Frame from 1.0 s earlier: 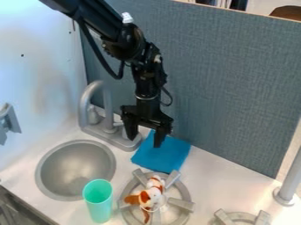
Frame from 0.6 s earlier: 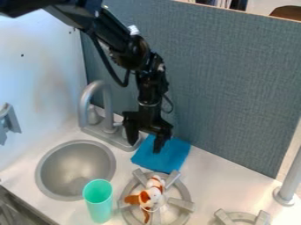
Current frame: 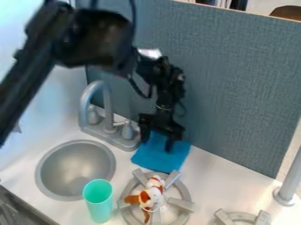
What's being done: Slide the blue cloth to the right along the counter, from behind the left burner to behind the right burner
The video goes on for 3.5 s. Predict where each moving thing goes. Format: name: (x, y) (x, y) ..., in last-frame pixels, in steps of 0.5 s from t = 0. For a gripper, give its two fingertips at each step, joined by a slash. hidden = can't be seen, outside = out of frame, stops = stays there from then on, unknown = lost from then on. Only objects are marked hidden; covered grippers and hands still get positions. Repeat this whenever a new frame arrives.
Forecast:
blue cloth: (161, 153) (164, 154) (175, 160) (210, 182) (233, 189) (225, 189) stops
black robot gripper: (144, 142)/(168, 152) (151, 149)/(173, 159) (162, 155)/(184, 162) (199, 175)/(222, 187) (222, 181)/(245, 194) (204, 180)/(230, 193) (188, 164)/(214, 177) (162, 165)/(186, 183)

